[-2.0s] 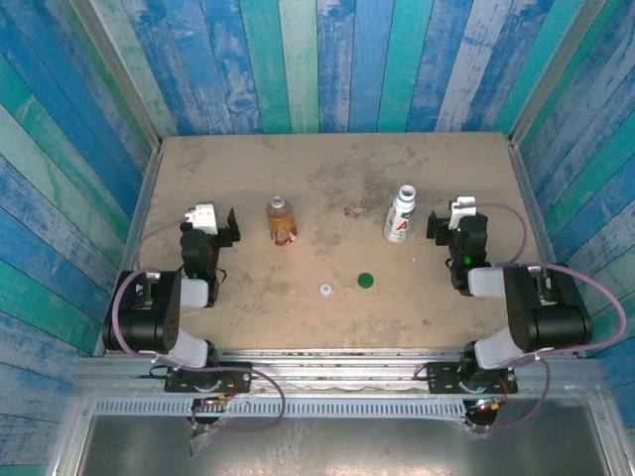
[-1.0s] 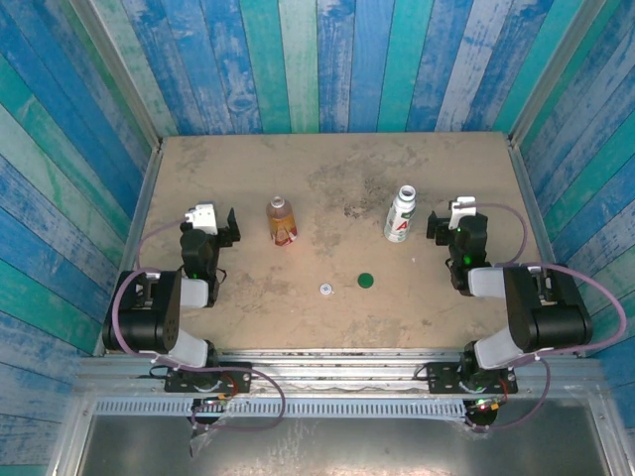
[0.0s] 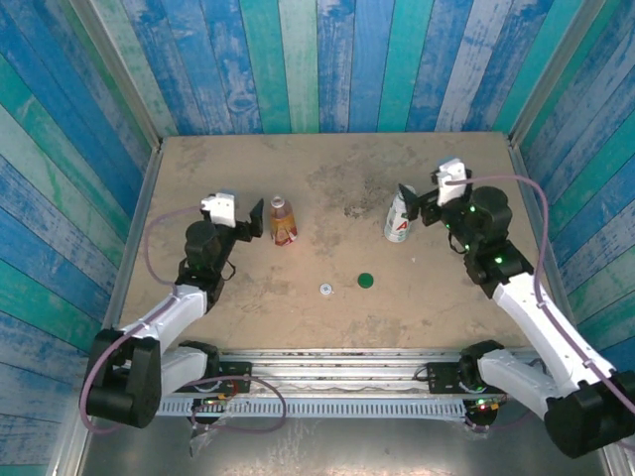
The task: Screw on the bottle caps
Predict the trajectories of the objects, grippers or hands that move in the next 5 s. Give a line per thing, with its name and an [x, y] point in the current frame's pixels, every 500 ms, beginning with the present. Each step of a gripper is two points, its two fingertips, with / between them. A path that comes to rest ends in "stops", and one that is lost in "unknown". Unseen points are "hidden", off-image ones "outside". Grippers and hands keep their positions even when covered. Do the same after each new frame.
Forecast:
amber tea bottle: [282, 221] [282, 221] [283, 221] [288, 226] [300, 235] [312, 244] [321, 251] stops
robot's left gripper: [227, 194]/[260, 200] [265, 200]/[291, 215] [276, 202]/[300, 216] [281, 205]/[298, 215] [310, 220]/[325, 234] [306, 243]/[328, 264] [315, 234]/[335, 257] [317, 232]/[337, 257] [316, 236]/[335, 259] [319, 238]/[333, 256] [322, 242]/[333, 258]
robot's right gripper: [402, 185]/[440, 167] [347, 203]/[374, 176] [344, 203]/[370, 176] [342, 206]/[368, 179] [340, 205]/[366, 181] [347, 215]/[373, 192] [343, 229]/[366, 204] [346, 226]/[370, 203] [348, 227]/[374, 205] [348, 227]/[375, 206] [354, 259]/[379, 237]

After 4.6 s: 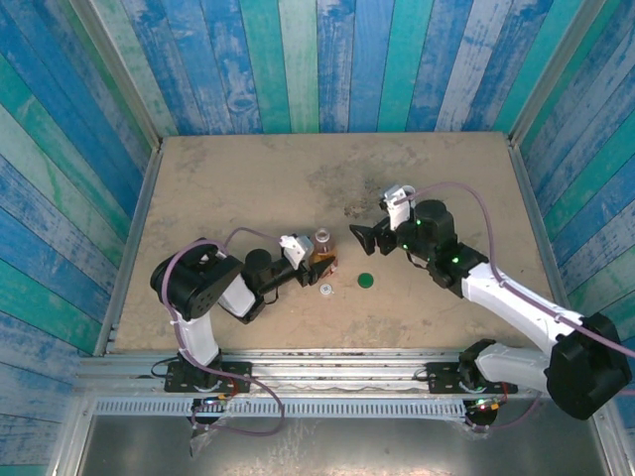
white bottle cap: [325, 290] [325, 290] [325, 290] [325, 290] [326, 289] [327, 286] [332, 277] [338, 261] [330, 238] [324, 232] [324, 233]
robot's right gripper: [352, 227]/[379, 206] [351, 272]/[375, 248] [330, 301]/[351, 276] [323, 297]/[336, 281] [323, 291]/[332, 281] [324, 290]/[331, 283] [327, 278]/[334, 270] [337, 263]/[346, 256] [324, 236]/[332, 229] stops

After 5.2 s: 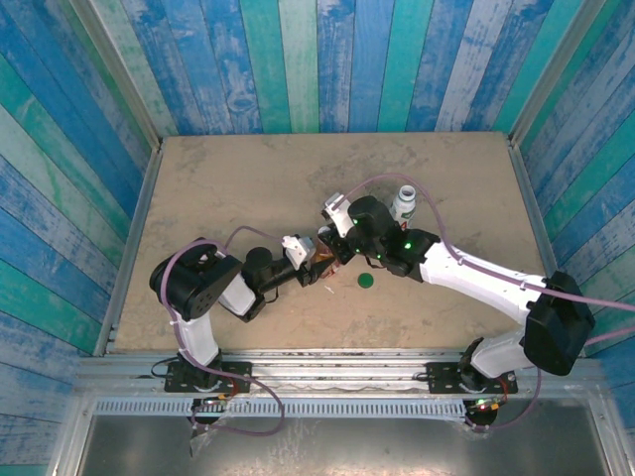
amber tea bottle: [324, 255] [326, 256] [328, 260] [328, 260] [328, 261] [330, 265] [332, 269] stops
white bottle cap: [323, 232] [326, 234] [326, 239] [326, 239] [326, 239] [330, 245] [332, 250] stops
robot's left gripper: [322, 241]/[334, 259] [324, 242]/[335, 260] [325, 246]/[336, 265] [325, 246]/[336, 265] [325, 246]/[336, 264] [325, 246]/[336, 265] [332, 257]/[338, 278] stops
robot's right gripper: [321, 236]/[329, 228] [316, 240]/[338, 221] [330, 228]/[343, 221] [327, 233]/[332, 230] [329, 236]/[332, 234] [330, 246]/[340, 238] [348, 262]/[350, 236] [338, 261]/[335, 242] [333, 260]/[331, 247] stops

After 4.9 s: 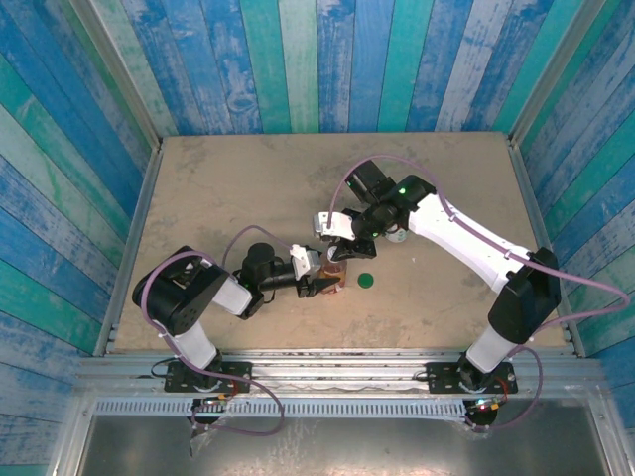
robot's right gripper: [333, 259]/[331, 249] [328, 256]/[331, 246] [326, 250]/[334, 242] [326, 248]/[335, 240] [327, 252]/[336, 244] [326, 259]/[343, 240] [347, 265]/[353, 244] [339, 262]/[339, 246] [335, 259]/[335, 246] stops

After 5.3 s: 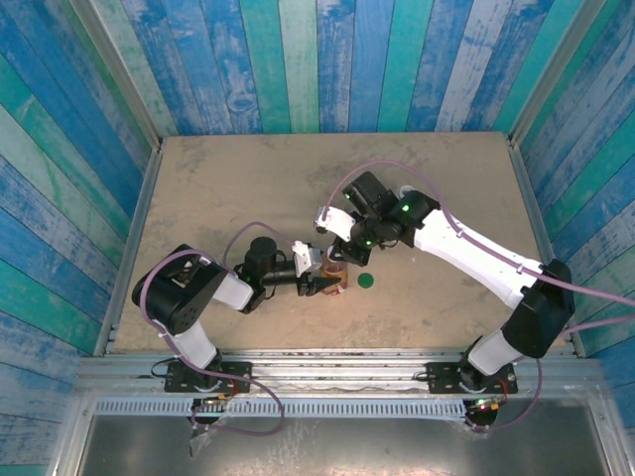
robot's right gripper: [332, 257]/[335, 247] [330, 253]/[338, 247] [326, 260]/[343, 243] [346, 257]/[350, 237] [339, 260]/[338, 244] [336, 258]/[336, 247] [336, 257]/[336, 247] [333, 256]/[338, 248] [329, 255]/[341, 247] [333, 261]/[340, 236] [334, 265]/[331, 249]

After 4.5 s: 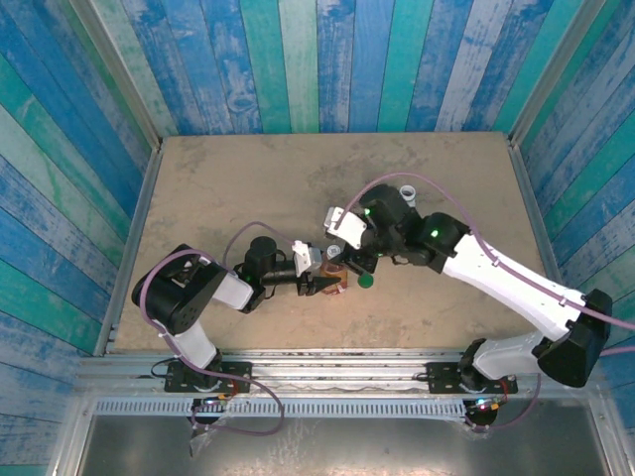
robot's right gripper: [332, 261]/[340, 236] [334, 265]/[331, 249] [336, 266]/[332, 248] [334, 261]/[332, 248] [333, 258]/[333, 248] [329, 257]/[336, 248] [325, 259]/[344, 237] [335, 264]/[339, 242] [331, 260]/[332, 245] stops

